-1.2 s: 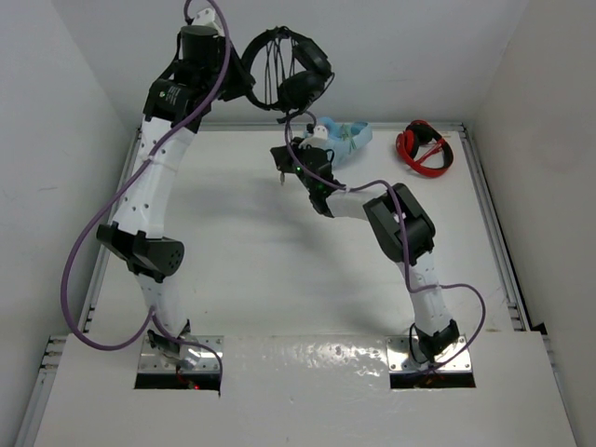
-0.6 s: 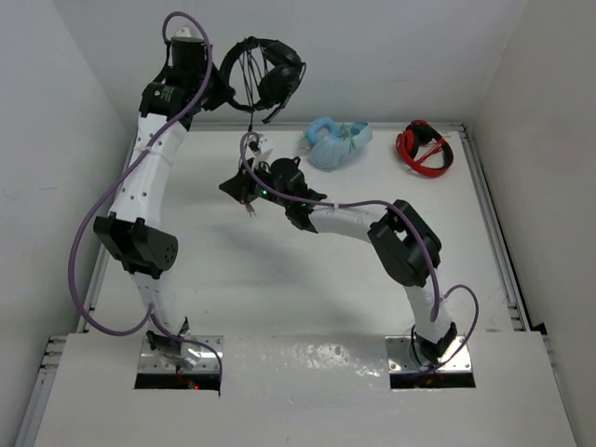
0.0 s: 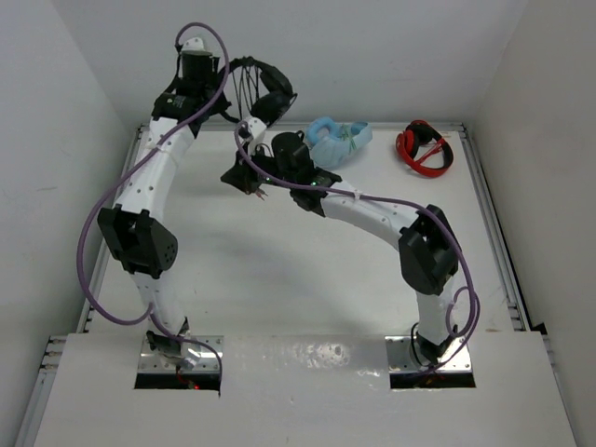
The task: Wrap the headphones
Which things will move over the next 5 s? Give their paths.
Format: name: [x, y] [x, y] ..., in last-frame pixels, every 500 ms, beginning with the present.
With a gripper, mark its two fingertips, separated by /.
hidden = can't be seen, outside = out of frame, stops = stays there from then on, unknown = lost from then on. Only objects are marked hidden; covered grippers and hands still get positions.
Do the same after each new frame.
black headphones with cable: [257, 91] [270, 135] [276, 162] [277, 173] [281, 174] [254, 170] [168, 177] [142, 213] [131, 226] stops
robot's left gripper: [219, 101]/[220, 101] [229, 136]/[230, 136] [249, 146]/[250, 147] [256, 158]/[257, 158] [261, 157]/[262, 158] [230, 150]/[231, 150] [128, 191]/[129, 191] [109, 237]/[110, 236] [95, 245]/[112, 232] [83, 249]/[106, 233] [67, 275]/[100, 259]
robot's right gripper: [223, 176]/[223, 176] [237, 153]/[237, 153] [301, 146]/[301, 146] [322, 144]/[328, 139] [323, 166]/[339, 157] [339, 207]/[365, 194] [335, 221]/[361, 209] [335, 219]/[361, 208] [337, 220]/[363, 208] [337, 217]/[363, 204] [343, 207]/[371, 196]

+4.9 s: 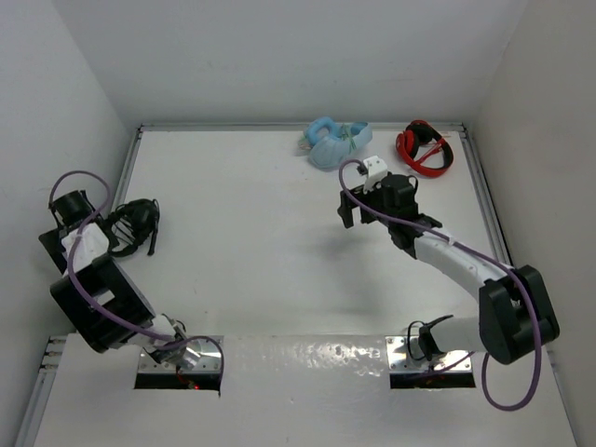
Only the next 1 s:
robot's left gripper: [66, 269]/[98, 253] [93, 318]/[128, 307] [82, 320]/[117, 307]
robot's right gripper: [341, 208]/[368, 197] [352, 222]/[381, 214] [354, 233]/[383, 228]

